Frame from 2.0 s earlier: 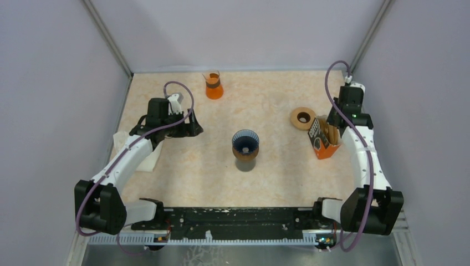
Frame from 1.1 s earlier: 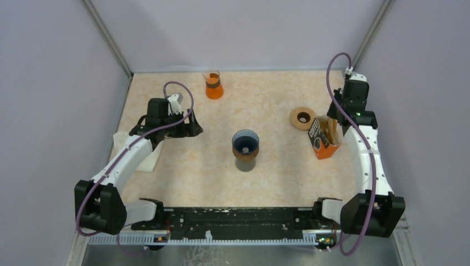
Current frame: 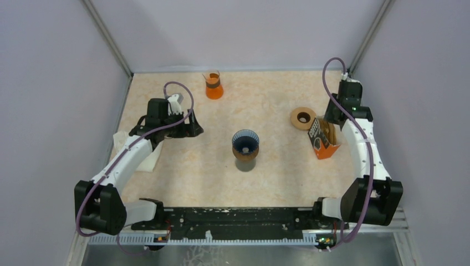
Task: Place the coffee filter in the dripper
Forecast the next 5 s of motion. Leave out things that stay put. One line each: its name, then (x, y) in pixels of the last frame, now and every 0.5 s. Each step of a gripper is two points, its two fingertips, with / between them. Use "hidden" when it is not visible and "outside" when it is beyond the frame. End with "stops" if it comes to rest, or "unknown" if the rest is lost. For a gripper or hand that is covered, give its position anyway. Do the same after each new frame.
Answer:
brown paper coffee filter: (331, 134) (331, 134) (332, 134) (333, 133) (334, 127) (317, 114) (292, 105) (268, 107) (248, 114) (241, 118) (240, 119)
robot's left gripper: (186, 131)/(202, 130) (186, 131)/(202, 130) (186, 131)/(202, 130) (186, 131)/(202, 130) (191, 130)/(206, 130) (198, 124)/(211, 125) (207, 112)/(217, 116) (218, 107)/(224, 113) (223, 107)/(227, 115) (227, 113)/(229, 117) (228, 117)/(228, 117)
robot's right gripper: (329, 118)/(337, 120) (330, 120)/(335, 121) (333, 121)/(333, 121) (337, 115)/(337, 115) (341, 108)/(341, 108) (329, 99)/(329, 100) (299, 93)/(300, 93) (274, 96)/(274, 96) (254, 100)/(254, 100) (247, 104)/(247, 103) (246, 104)/(247, 103)

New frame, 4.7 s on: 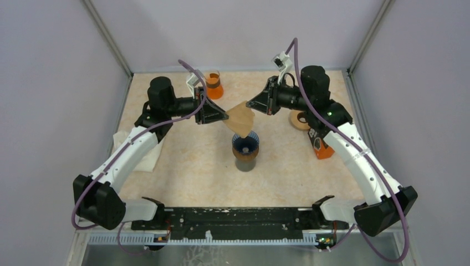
brown paper coffee filter: (240, 119) (240, 119) (237, 118) (236, 116) (236, 116) (236, 117) (239, 115) (245, 108) (250, 104) (249, 107) (235, 111)
robot's left gripper: (228, 115)/(228, 116) (228, 118)/(228, 118) (225, 119)/(225, 119) (223, 117)/(223, 117) (223, 117)/(223, 117) (223, 118)/(223, 118) (223, 118)/(223, 119) (220, 113)/(224, 117) (217, 108)/(228, 111) (226, 106)/(240, 109) (227, 104)/(242, 105)
robot's right gripper: (246, 104)/(246, 104) (246, 103)/(250, 101) (255, 109)/(261, 105) (253, 116)/(258, 111) (250, 116)/(253, 111) (242, 120)/(245, 115) (243, 117)/(243, 117) (252, 108)/(252, 107) (256, 105)/(256, 105) (254, 107)/(254, 107) (246, 107)/(247, 106)

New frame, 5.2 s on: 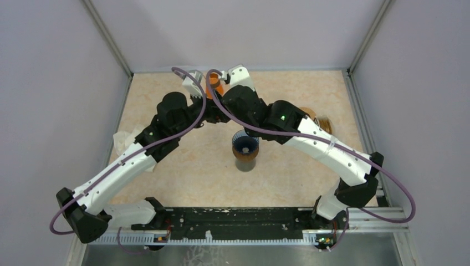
brown paper coffee filter: (232, 112) (231, 112) (228, 114) (225, 115) (224, 116) (223, 116) (222, 115) (222, 115) (223, 115) (226, 116) (231, 118)
robot's left gripper: (226, 103)/(241, 104) (219, 106)/(233, 106) (220, 109)/(234, 110) (217, 115)/(231, 115) (222, 114)/(222, 114) (219, 112)/(219, 112) (222, 114)/(222, 114) (221, 116)/(221, 116) (218, 118)/(218, 118) (221, 123)/(221, 123) (228, 125)/(228, 125)
robot's right gripper: (246, 105)/(246, 105) (246, 105)/(246, 105) (239, 106)/(239, 106) (234, 106)/(234, 106) (239, 109)/(240, 109) (236, 110)/(241, 108) (227, 115)/(235, 112) (229, 117)/(235, 115) (238, 113)/(238, 112) (241, 115)/(242, 114) (241, 116)/(244, 114)

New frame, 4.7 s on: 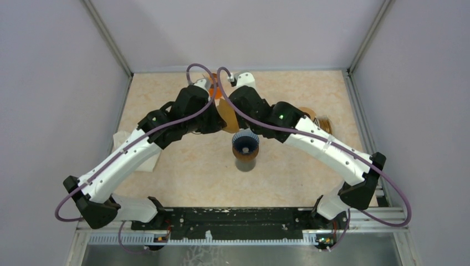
brown paper coffee filter: (228, 117) (233, 119) (238, 123) (241, 129) (241, 133) (242, 137) stops
robot's left gripper: (226, 124)/(226, 124) (231, 125)/(231, 125) (233, 133)/(233, 133) (235, 136)/(235, 136) (234, 141)/(234, 141) (232, 141)/(237, 141) (227, 140)/(238, 141) (224, 140)/(235, 141) (222, 143)/(233, 144) stops
robot's right gripper: (240, 115)/(244, 114) (246, 115)/(247, 115) (251, 124)/(251, 124) (252, 132)/(253, 131) (251, 137)/(252, 136) (250, 137)/(253, 136) (251, 137)/(257, 135) (257, 139)/(264, 136) (259, 139)/(265, 137) (256, 140)/(263, 138) (255, 142)/(262, 139)

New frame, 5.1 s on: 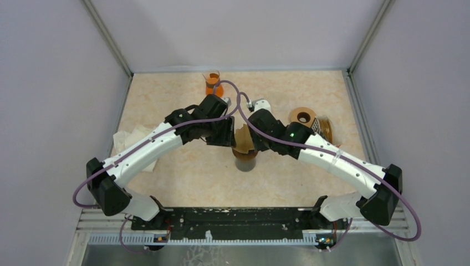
robot's left gripper: (225, 144)/(235, 145) (225, 144)/(236, 145) (224, 143)/(239, 144) (224, 143)/(238, 144) (223, 145)/(237, 146) (222, 145)/(237, 146) (221, 144)/(237, 145) (225, 137)/(243, 138) (223, 134)/(240, 135) stops

